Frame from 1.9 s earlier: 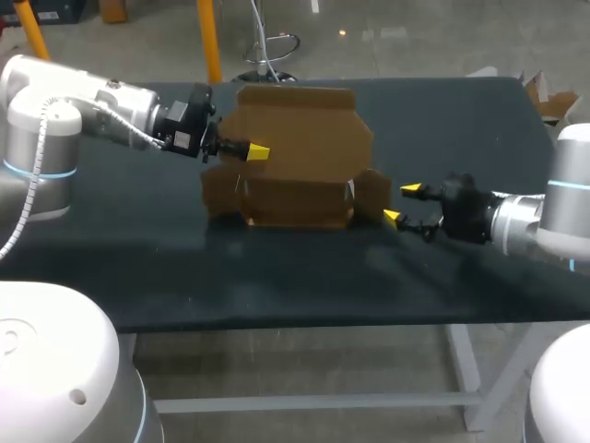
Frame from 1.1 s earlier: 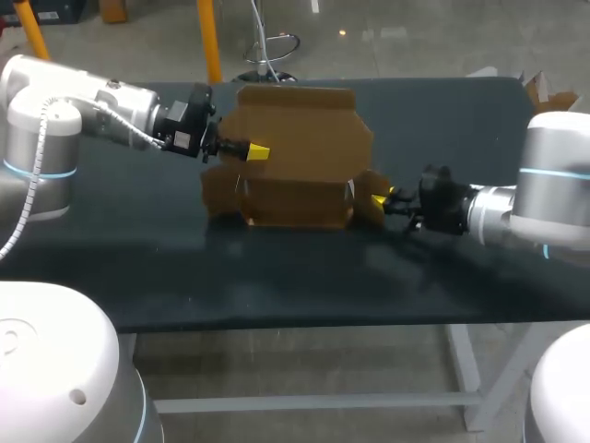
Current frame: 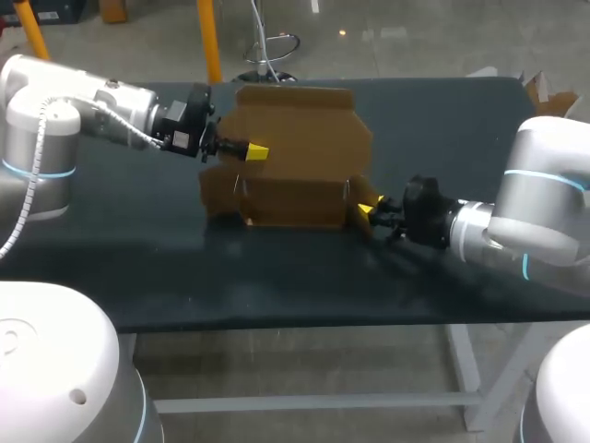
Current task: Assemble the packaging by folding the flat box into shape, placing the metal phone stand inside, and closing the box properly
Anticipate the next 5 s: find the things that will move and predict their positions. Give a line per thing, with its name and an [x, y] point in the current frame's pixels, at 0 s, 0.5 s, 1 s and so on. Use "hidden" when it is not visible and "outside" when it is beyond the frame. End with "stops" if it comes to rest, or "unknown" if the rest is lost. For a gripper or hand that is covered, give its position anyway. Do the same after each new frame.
robot's right gripper: [370, 205] [361, 212] [362, 221] [351, 230] [343, 231] [356, 244] [378, 248] [391, 236] [384, 223] [372, 214] [361, 210]

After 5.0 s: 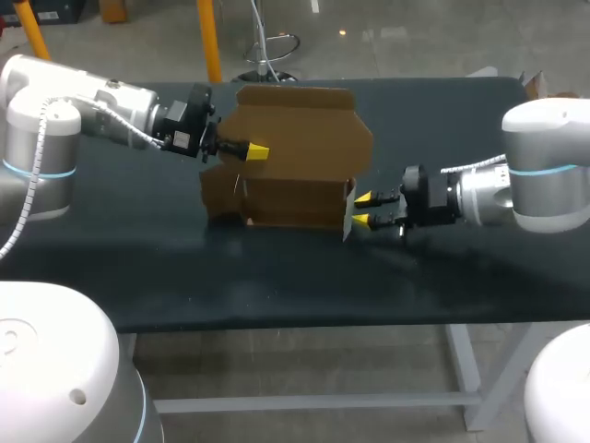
robot's right gripper: [361, 210] [354, 208] [353, 209] [351, 207] [349, 206] [346, 205] [345, 207] [344, 204] [343, 198] stops

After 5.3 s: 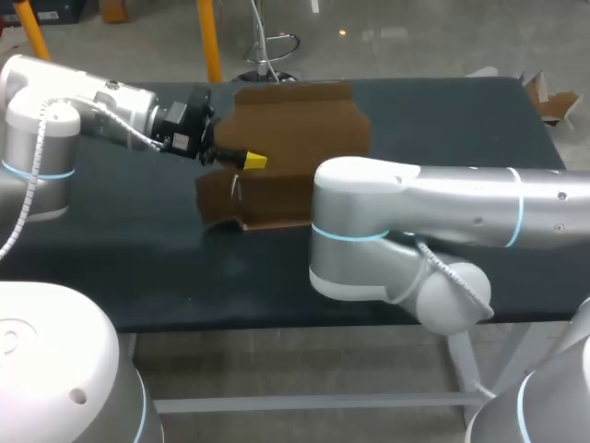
brown cardboard box: [289, 160] [291, 181] [299, 191] [303, 196] [311, 190] [318, 186] [324, 180] [323, 174] [323, 169] [320, 164] [308, 166]
robot's left gripper: [259, 152] [250, 156] [242, 165] [233, 169] [218, 170] [201, 175] [204, 175] [202, 169] [193, 169] [183, 170] [183, 170]
robot's right gripper: [346, 194] [348, 197] [356, 200] [357, 198] [359, 193] [359, 194] [361, 195] [364, 203] [367, 208] [371, 216] [368, 215]

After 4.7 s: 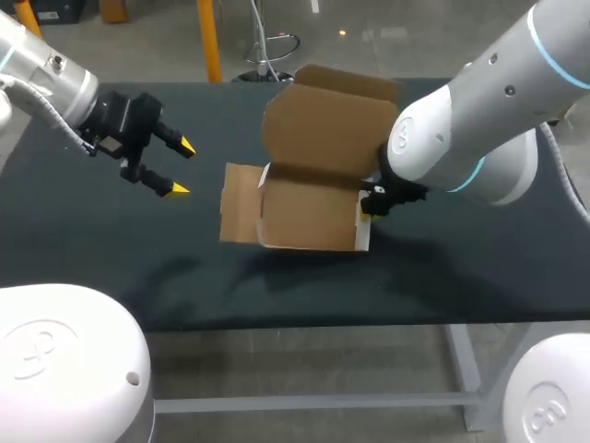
brown cardboard box: [314, 164] [304, 167] [297, 185] [296, 194] [294, 202] stops
robot's right gripper: [369, 215] [367, 216] [366, 222] [367, 230] [362, 235] [361, 235] [359, 234] [356, 236] [355, 236] [355, 234] [358, 239]

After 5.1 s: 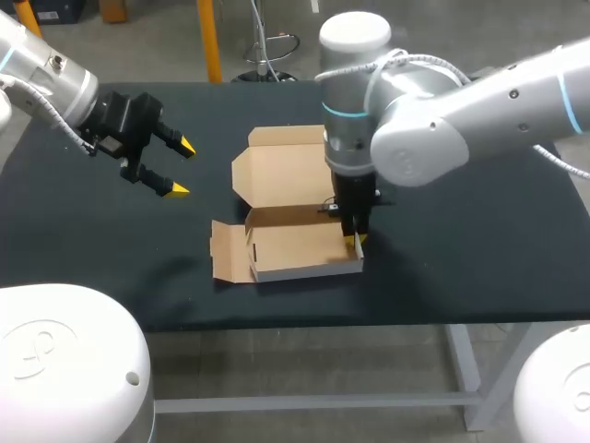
robot's left gripper: [183, 170] [183, 170] [183, 170] [183, 170] [183, 170] [188, 171] [172, 187] [180, 195] [187, 209] [198, 221] [207, 234]

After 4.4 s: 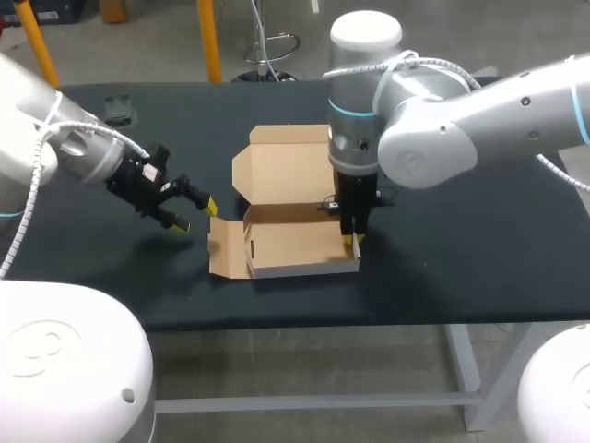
robot's left gripper: [196, 218] [205, 231] [213, 238] [220, 230] [232, 218] [223, 217] [186, 223] [179, 235] [185, 242] [196, 244] [213, 242]

